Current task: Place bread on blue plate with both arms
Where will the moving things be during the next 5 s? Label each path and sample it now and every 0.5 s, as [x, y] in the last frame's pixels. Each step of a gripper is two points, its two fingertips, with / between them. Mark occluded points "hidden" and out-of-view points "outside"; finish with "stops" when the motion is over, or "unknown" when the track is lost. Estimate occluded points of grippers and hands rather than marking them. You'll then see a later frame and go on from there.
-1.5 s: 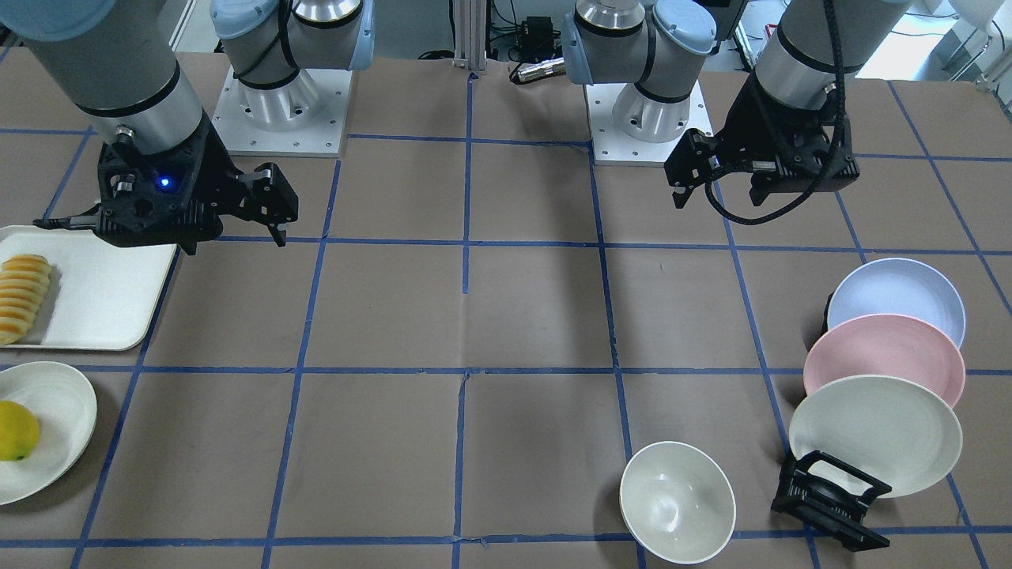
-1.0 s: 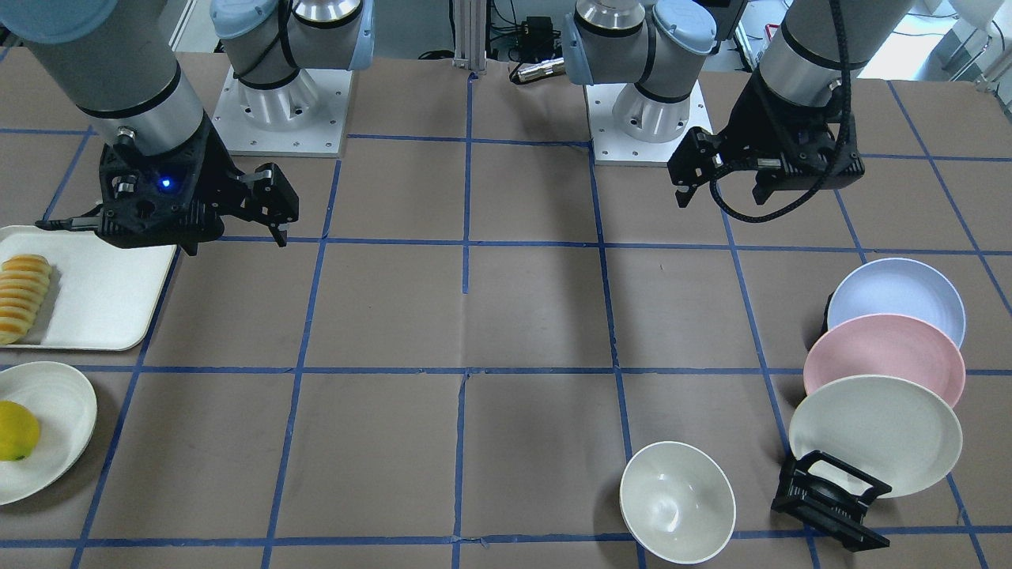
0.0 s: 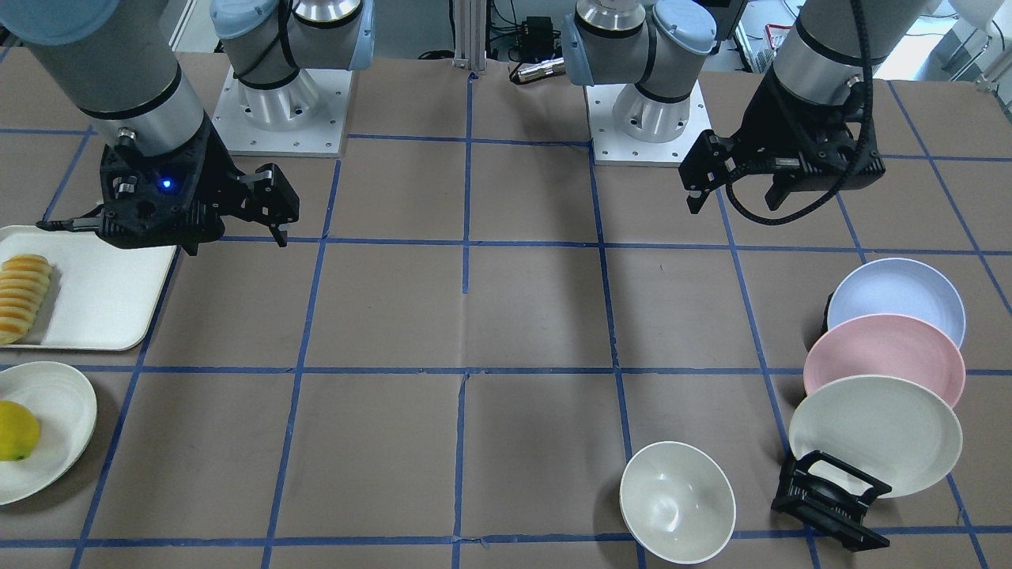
robot's left gripper: [765, 205]/[694, 208] [798, 214]/[729, 221] [860, 219]/[797, 235] [950, 219]/[891, 237] [1010, 213]/[953, 225] outside/[979, 246] [1001, 275]/[960, 280] [975, 295]/[943, 303] [958, 302]/[933, 311] [947, 306]/[935, 310] [955, 306]/[955, 306]
robot's right gripper: [281, 240]/[200, 247] [281, 239]/[200, 247] [281, 239]/[200, 246] [280, 235]/[199, 241] [281, 230]/[200, 230] [283, 230]/[202, 231] [284, 230]/[204, 230] [285, 229]/[205, 229] [284, 229]/[204, 229] [277, 230]/[197, 230] [194, 238]/[114, 242]

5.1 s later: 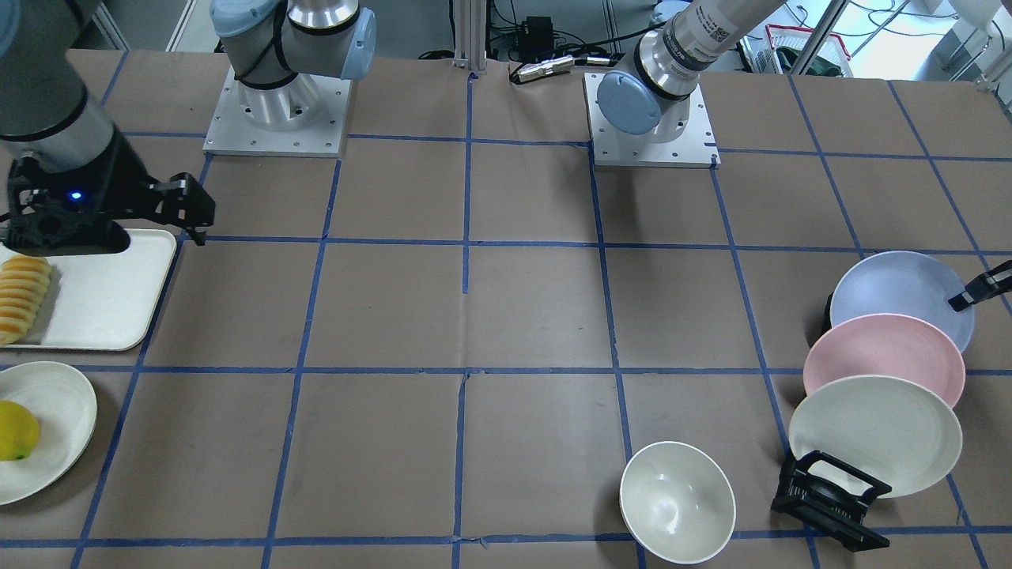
blue plate: [903, 303] [920, 276] [931, 250] [861, 259] [792, 268] [689, 303] [563, 356] [501, 357] [458, 355] [450, 352] [448, 354]
striped yellow bread: [17, 299] [17, 299] [17, 299] [17, 299] [17, 299] [17, 299] [16, 299] [9, 289] [15, 286] [56, 300] [88, 309]
robot's left gripper: [958, 305]/[958, 305] [977, 288]/[977, 288] [998, 235]/[998, 235] [995, 173]/[995, 173] [898, 229]/[898, 229] [740, 308]/[740, 308] [607, 348]/[607, 348] [539, 351]/[539, 351] [516, 353]/[516, 353] [508, 354]/[508, 354] [529, 354]/[494, 356]
robot's right gripper: [171, 241]/[92, 244] [74, 263]/[6, 263] [43, 272]/outside [28, 285]/outside [38, 294]/outside [41, 304]/outside [26, 309]/[13, 310] [11, 302]/[3, 303] [8, 294]/outside [55, 309]/[45, 311] [112, 323]/[102, 325]

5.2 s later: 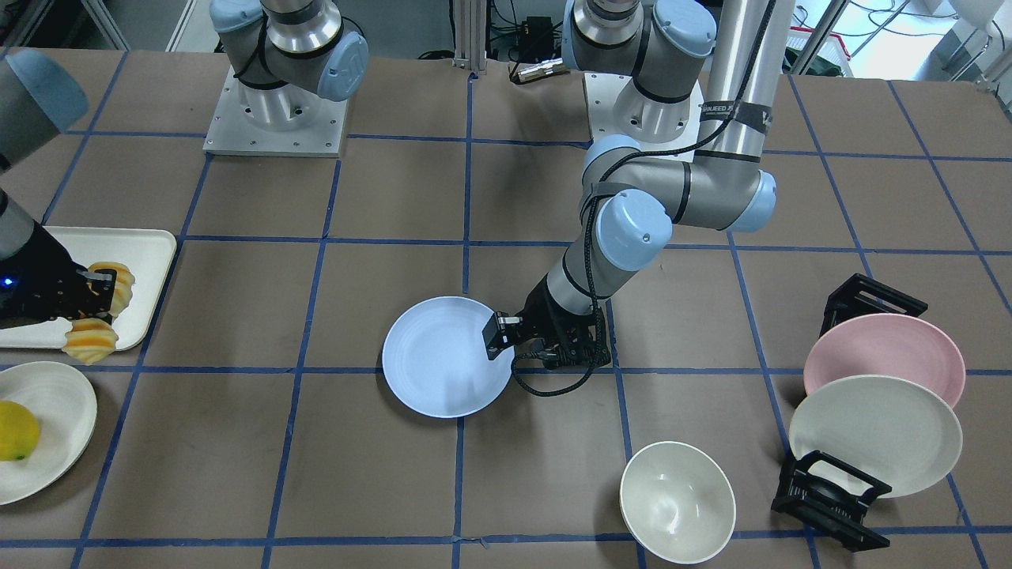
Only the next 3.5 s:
striped yellow bread: [100, 311] [292, 326] [349, 339] [391, 351] [427, 362] stops
robot's left gripper: [558, 361]/[508, 364] [674, 345]/[610, 355] [764, 265]/[696, 276] [759, 212]/[690, 220] [739, 196]/[672, 203] [737, 197]/[667, 203] [756, 199]/[685, 206] [755, 201]/[684, 208]
robot's right gripper: [150, 329]/[141, 330] [300, 334]/[291, 335] [415, 354]/[407, 355] [435, 366]/[427, 366] [448, 362]/[403, 361] [376, 331]/[305, 331] [292, 215]/[209, 218] [287, 209]/[201, 213]

